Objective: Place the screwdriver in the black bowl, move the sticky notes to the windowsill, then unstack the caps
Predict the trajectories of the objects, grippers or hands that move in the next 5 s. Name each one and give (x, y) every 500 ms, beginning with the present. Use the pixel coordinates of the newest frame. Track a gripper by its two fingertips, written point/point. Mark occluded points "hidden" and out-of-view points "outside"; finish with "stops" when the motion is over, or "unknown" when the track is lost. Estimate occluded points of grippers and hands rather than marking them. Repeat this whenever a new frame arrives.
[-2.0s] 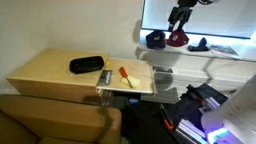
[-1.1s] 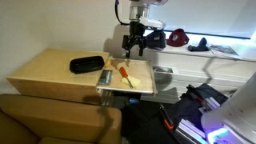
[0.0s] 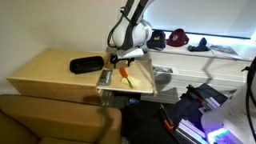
orange-handled screwdriver: (125, 76) (125, 76) (125, 76) (126, 77) (124, 76) (119, 65) (113, 54) (104, 47) (94, 51) (84, 54) (76, 58)
gripper: (127, 65)/(115, 67) (128, 65)/(116, 67) (129, 69)/(118, 71) (127, 71)/(119, 73) (125, 72)/(121, 73) (123, 66)/(119, 66) (112, 47)/(107, 45) (106, 45)/(101, 43) (99, 46)/(95, 43) (102, 55)/(99, 52) (86, 62)/(84, 59)

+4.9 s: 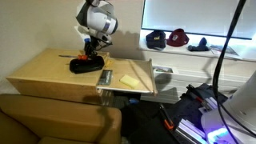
orange-handled screwdriver: (76, 57) (77, 59) (80, 62) (83, 65) (88, 64) (92, 64) stops
gripper: (89, 62)/(87, 59) (90, 62)/(88, 60) (93, 65)/(91, 62) (92, 66)/(88, 59) (95, 56)/(89, 49) (118, 46)/(107, 41) (132, 43)/(118, 40) (121, 52)/(106, 50) (122, 80)/(108, 83) (126, 80)/(113, 84) (146, 79)/(134, 84)

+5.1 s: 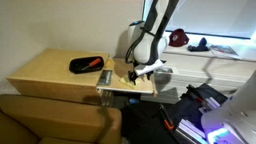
gripper: (147, 79)/(135, 84) (156, 85)/(144, 89) (158, 86)/(147, 89) (156, 83)/(144, 85) (151, 78)/(141, 83) (148, 74)/(139, 80) (142, 71)/(135, 78) (140, 76)/(135, 85) (139, 77)/(134, 85) (138, 82)/(133, 90) (136, 77)/(129, 84)

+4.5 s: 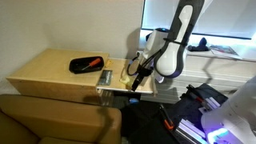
yellow sticky note pad: (129, 82) (129, 82) (129, 82) (129, 82) (129, 82) (130, 82) (132, 81) (136, 77) (146, 63) (155, 54) (163, 48)
gripper: (138, 81)/(133, 90) (136, 77)/(130, 85) (133, 65)/(125, 71) (122, 65)/(113, 71) (129, 75)/(121, 81) (129, 77)/(122, 83) (128, 78)/(124, 81) (132, 75)/(130, 76) (146, 58)/(144, 58) (147, 54)/(145, 54) (170, 40)/(167, 39)

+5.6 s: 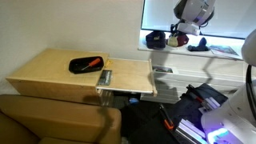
yellow sticky note pad: (172, 41) (173, 40) (173, 38) (181, 36) (188, 36) (190, 38) (189, 41) (188, 45) stops
gripper: (173, 37)/(171, 37) (171, 39)/(169, 38) (175, 36)/(174, 35) (186, 35)/(185, 33) (198, 38)/(197, 36) (196, 37)/(196, 31) (188, 40)/(188, 32) (171, 49)/(167, 42) (168, 54)/(163, 48) (169, 53)/(163, 48) (170, 48)/(164, 42)

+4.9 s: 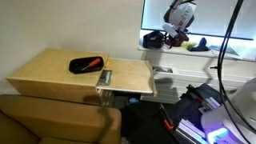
gripper: (170, 48)/(165, 42) (169, 46)/(163, 39) (176, 29)/(174, 20) (175, 19)/(173, 8) (174, 19)/(173, 8) (176, 36)/(173, 27) (166, 30)/(162, 22) (165, 21)/(163, 11) (164, 18)/(160, 8) (161, 22)/(155, 13) (162, 35)/(154, 29)

